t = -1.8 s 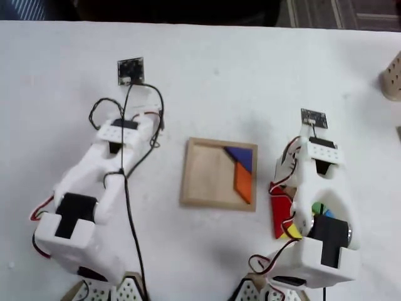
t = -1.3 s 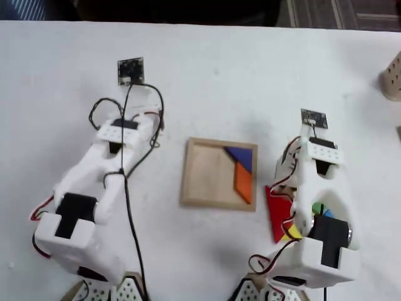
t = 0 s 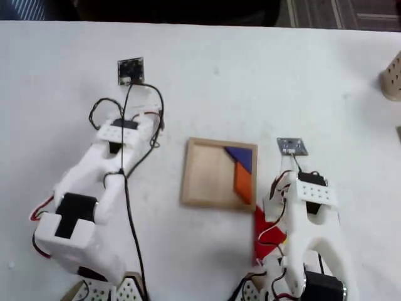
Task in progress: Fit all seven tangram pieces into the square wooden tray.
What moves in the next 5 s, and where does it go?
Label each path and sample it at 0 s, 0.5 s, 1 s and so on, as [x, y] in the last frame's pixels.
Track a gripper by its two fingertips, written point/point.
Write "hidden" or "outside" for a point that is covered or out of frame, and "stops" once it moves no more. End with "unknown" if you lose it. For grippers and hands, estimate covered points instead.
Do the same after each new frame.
large red triangle: [266, 235] [266, 237] [266, 237] [265, 237] [264, 237] [267, 233] [274, 227] [274, 227] [279, 211] [292, 186] [292, 186]
right gripper: [281, 223]/[289, 223] [281, 223]/[289, 223] [283, 221]/[291, 221] [275, 218]/[283, 217] [275, 226]/[282, 222] [283, 228]/[289, 222] [289, 224]/[296, 218] [277, 241]/[283, 235] [287, 226]/[294, 221] [301, 201]/[308, 198] [305, 185]/[313, 186]

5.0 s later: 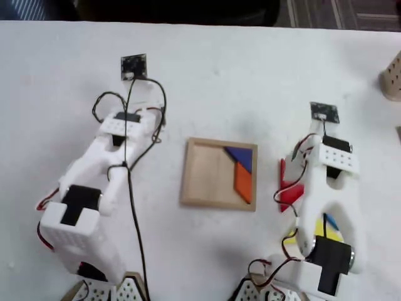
large red triangle: [292, 186] [292, 186] [292, 186] [292, 186] [291, 187] [289, 190] [286, 192] [284, 193] stops
small brown triangle: hidden hidden hidden [306, 176] [306, 176] [306, 178] [304, 180] [302, 180] [300, 181] hidden [321, 172]
right gripper: [305, 185]/[313, 186] [301, 179]/[309, 182] [303, 175]/[311, 179] [304, 173]/[312, 177] [304, 172]/[313, 176] [307, 172]/[316, 177] [308, 174]/[318, 178] [302, 177]/[313, 181] [297, 180]/[308, 183] [312, 172]/[326, 176] [326, 167]/[337, 167]

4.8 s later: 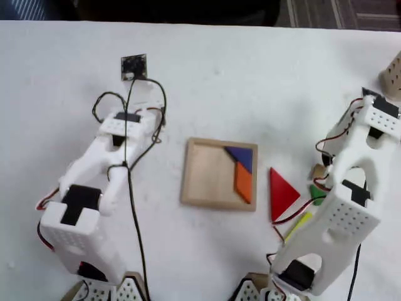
small brown triangle: [321, 172] [321, 172] [321, 172] [319, 170] [313, 164] [311, 160] [312, 160] [314, 159] [314, 159] [313, 155] [291, 152]
right gripper: [326, 166]/[339, 170] [325, 170]/[335, 163] [325, 174]/[332, 158] [321, 176]/[329, 162] [313, 170]/[323, 158] [308, 165]/[320, 156] [310, 165]/[320, 155] [311, 164]/[320, 154] [312, 164]/[320, 154] [310, 161]/[319, 151] [287, 157]/[297, 147]

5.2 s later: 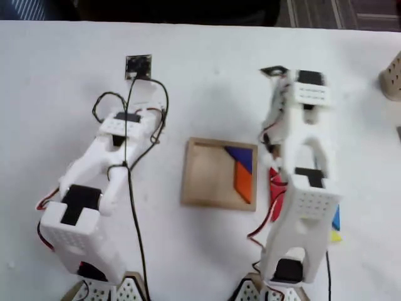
small brown triangle: [277, 151] [232, 166] [225, 174] [222, 173] hidden hidden hidden hidden [219, 169] hidden hidden
left gripper: [143, 134]/[151, 135] [143, 134]/[151, 135] [143, 134]/[151, 135] [163, 142]/[170, 144] [209, 174]/[215, 177] [208, 176]/[214, 179] [213, 178]/[219, 181] [205, 172]/[211, 175] [195, 165]/[202, 167] [207, 169]/[213, 172] [209, 167]/[216, 170]
right gripper: [273, 156]/[283, 147] [226, 169]/[237, 161] [220, 173]/[234, 164] [264, 174]/[280, 169] [279, 172]/[296, 171] stops

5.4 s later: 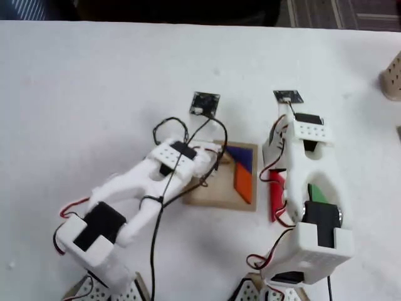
small brown triangle: [221, 160] hidden hidden hidden hidden [207, 147] stops
left gripper: [195, 160]/[202, 162] [206, 161]/[212, 164] [212, 160]/[219, 163] [208, 156]/[214, 158] [195, 153]/[202, 155] [170, 151]/[177, 153] [155, 149]/[162, 150] stops
right gripper: [279, 171]/[296, 171] [280, 172]/[297, 171] [280, 172]/[297, 171] [280, 172]/[297, 171] [281, 172]/[298, 172] [295, 177]/[312, 178] [320, 192]/[335, 196] [328, 206]/[343, 212] stops

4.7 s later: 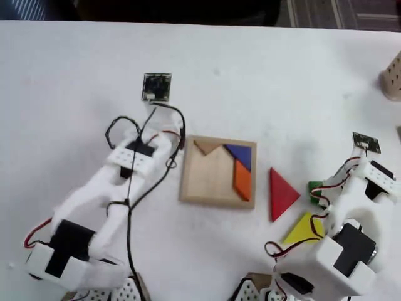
small blue triangle: hidden hidden hidden [330, 218] hidden hidden hidden [304, 201] [251, 179] [235, 178] [219, 176]
left gripper: [155, 149]/[162, 150] [155, 149]/[162, 150] [155, 149]/[162, 150] [155, 149]/[162, 150] [155, 149]/[162, 150] [155, 149]/[162, 150] [153, 148]/[161, 150] [143, 144]/[150, 145] [128, 141]/[136, 140] [132, 141]/[139, 141] [135, 141]/[142, 141]
right gripper: [325, 205]/[340, 214] [327, 206]/[342, 215] [329, 208]/[344, 217] [325, 212]/[341, 219] [320, 216]/[337, 221] [323, 216]/[337, 221] [321, 214]/[334, 219] [297, 199]/[310, 202] [247, 179]/[260, 176] [239, 174]/[254, 171] [231, 169]/[248, 166]

